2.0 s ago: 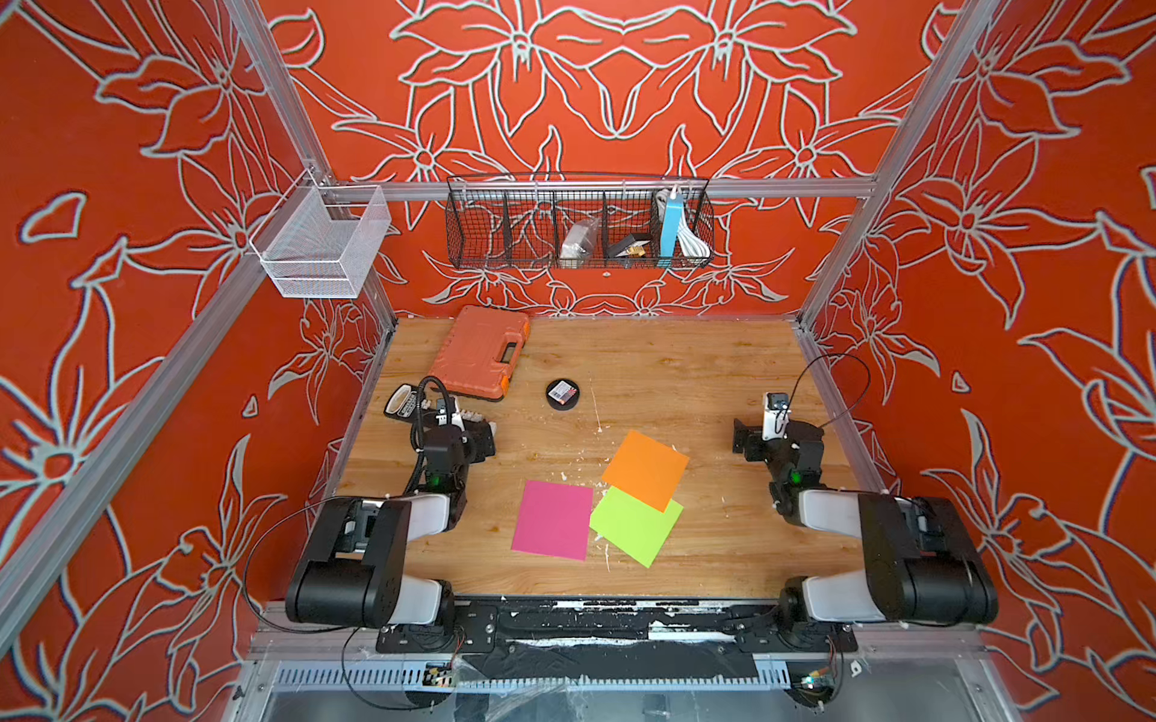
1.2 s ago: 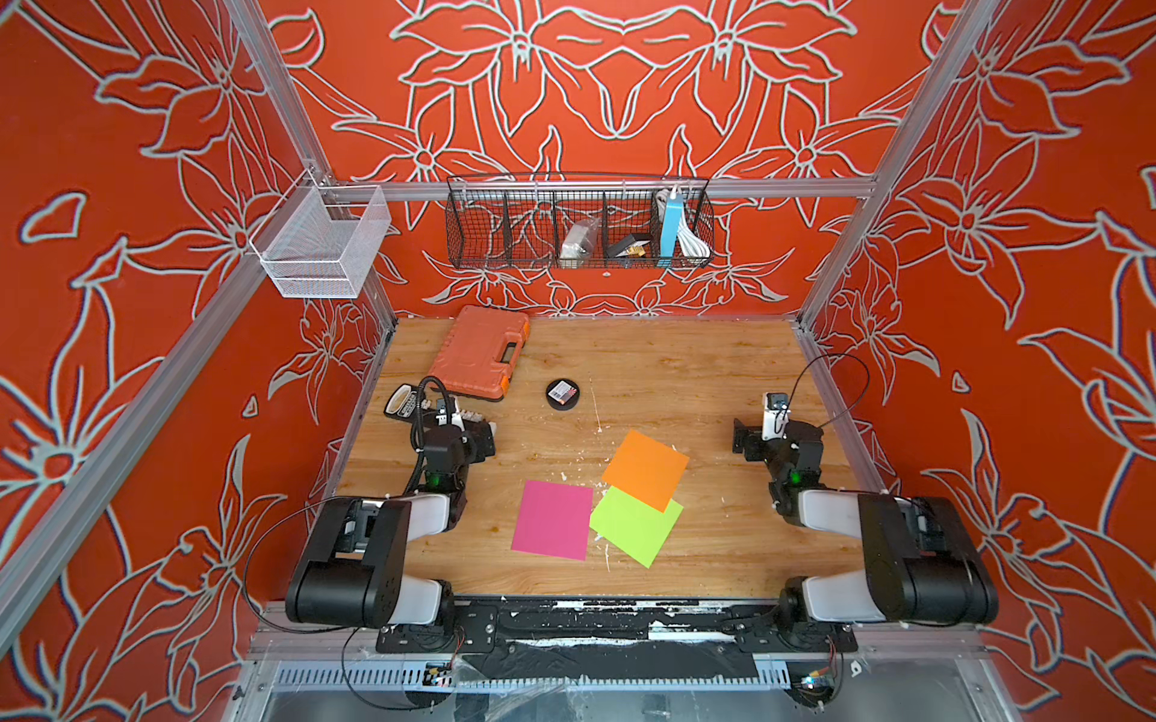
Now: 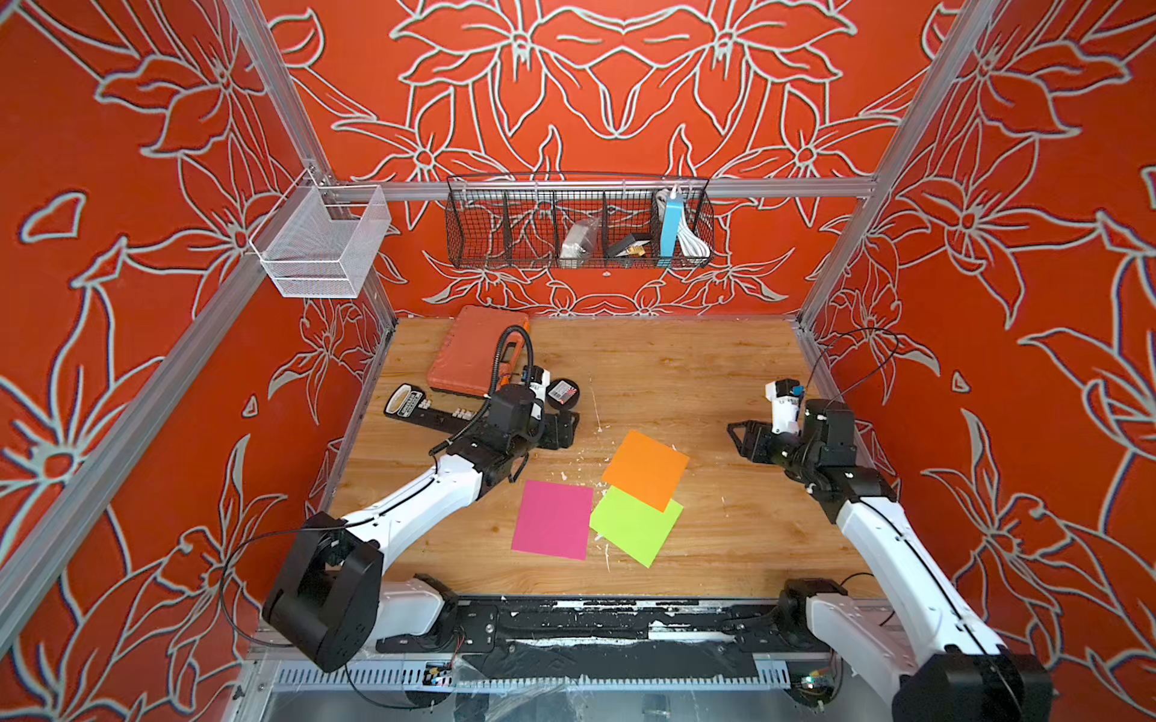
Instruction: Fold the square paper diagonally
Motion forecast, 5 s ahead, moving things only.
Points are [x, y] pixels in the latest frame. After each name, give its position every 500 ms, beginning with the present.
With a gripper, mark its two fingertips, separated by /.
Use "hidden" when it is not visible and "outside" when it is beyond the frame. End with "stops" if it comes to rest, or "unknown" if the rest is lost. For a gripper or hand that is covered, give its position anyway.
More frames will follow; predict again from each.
robot's left gripper: [545, 413]/[577, 416] [610, 452]/[622, 454] [639, 469]/[640, 469] [636, 475]/[636, 475] [638, 471]/[639, 471] [646, 461]/[650, 462] [635, 475]/[639, 476] [633, 468]/[637, 468] stops
robot's right gripper: [729, 426]/[749, 429] [705, 448]/[721, 451] [702, 449]/[716, 452] [694, 448]/[708, 450] [690, 453]/[705, 455] [688, 449]/[702, 451] [683, 451]/[701, 454] [675, 453]/[696, 459] [659, 455]/[678, 461] [649, 447]/[668, 460] [648, 433]/[665, 448]

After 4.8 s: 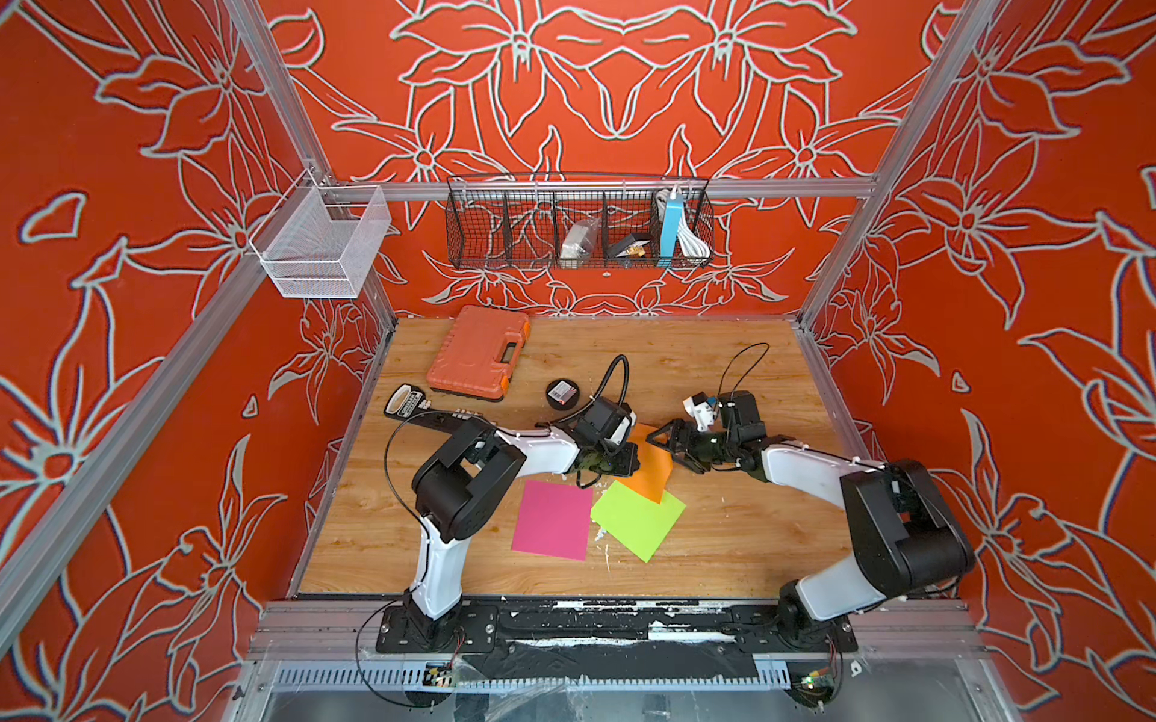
robot's right gripper: [648, 439]/[666, 454] [647, 432]/[662, 446] [660, 438]/[674, 445] [667, 443]/[674, 445] [678, 445]/[678, 445] [684, 449]/[684, 449] [690, 453]/[690, 453] [688, 453]/[688, 453] [669, 458]/[669, 458] [653, 460]/[653, 460] [645, 461]/[645, 461]

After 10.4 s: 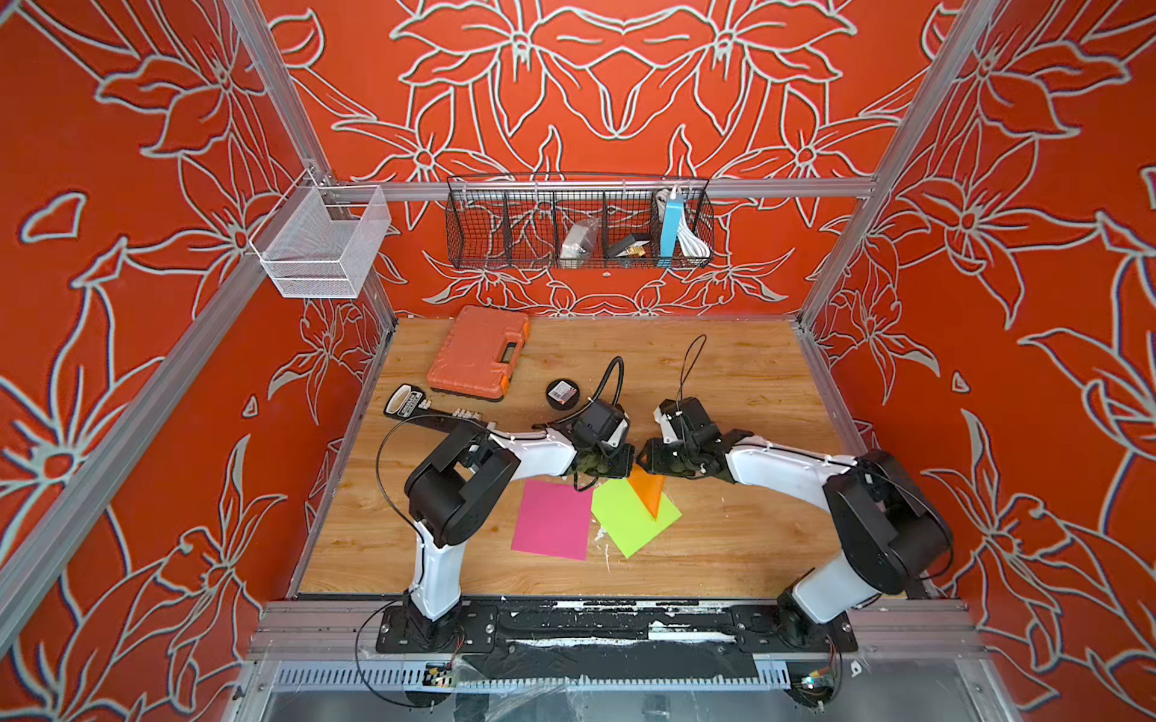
robot's right gripper: [637, 460]/[652, 462] [647, 460]/[659, 461] [646, 465]/[647, 465] [648, 469]/[649, 469] [658, 469]/[658, 469] [665, 467]/[665, 467] [673, 464]/[674, 464] [661, 462]/[661, 462] [663, 466]/[663, 466] [667, 453]/[667, 453] [659, 445]/[659, 446]

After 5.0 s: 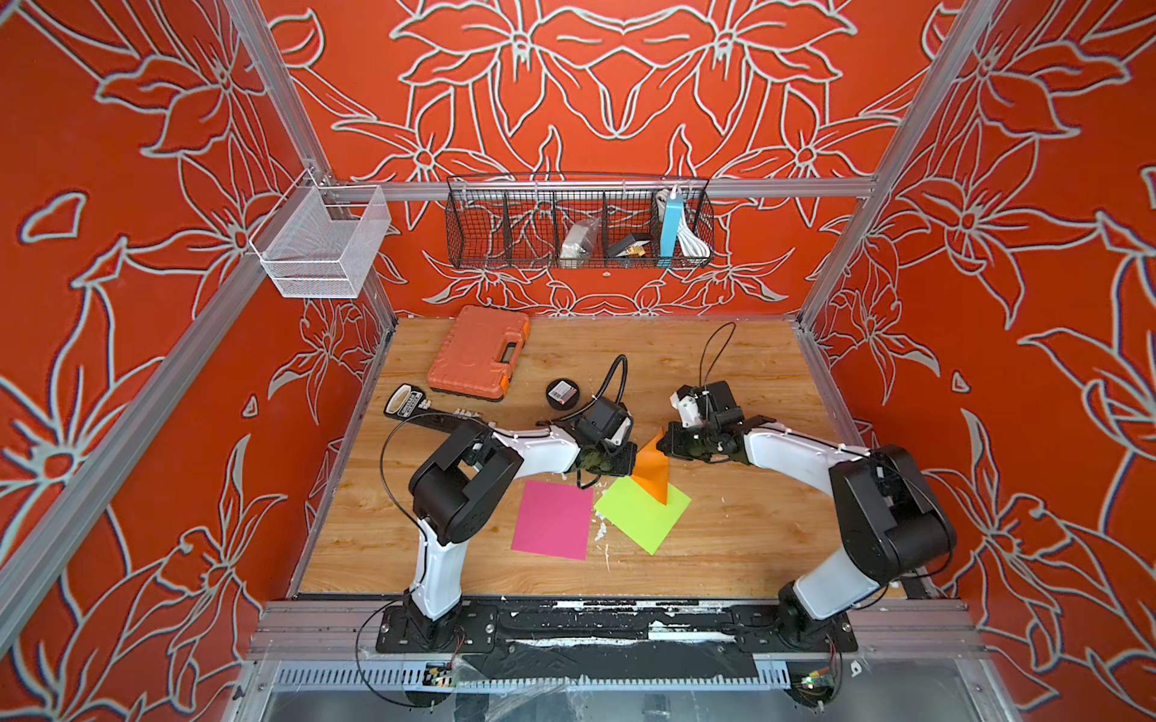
robot's right gripper: [659, 445]/[659, 446] [654, 454]/[654, 454] [657, 439]/[657, 439] [658, 431]/[658, 431] [650, 437]/[651, 437] [649, 439]/[649, 440] [652, 431]/[652, 431] [653, 425]/[653, 425] [656, 419]/[657, 419] [656, 461]/[657, 461] [656, 472]/[656, 472]

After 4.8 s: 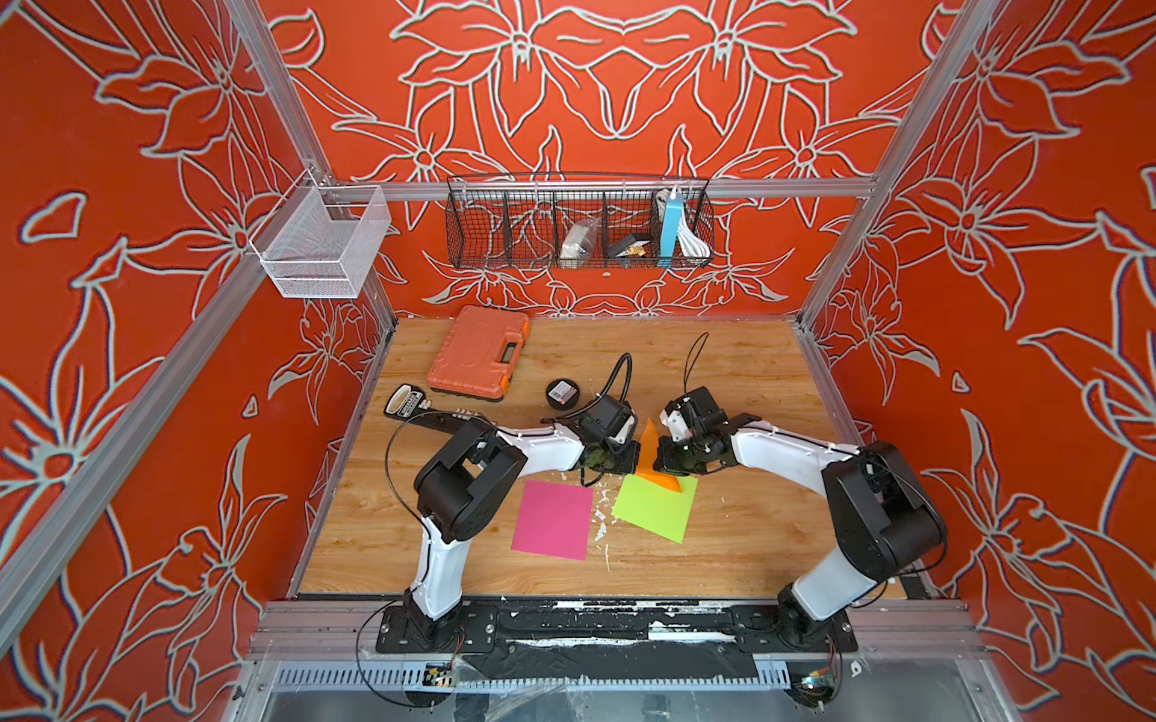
robot's right gripper: [655, 467]/[655, 467] [655, 469]/[655, 469] [668, 467]/[668, 467] [677, 467]/[677, 467] [660, 456]/[661, 456] [663, 458]/[663, 458] [678, 458]/[678, 458] [658, 463]/[658, 463] [663, 470]/[663, 470] [682, 470]/[682, 470] [672, 463]/[672, 463]

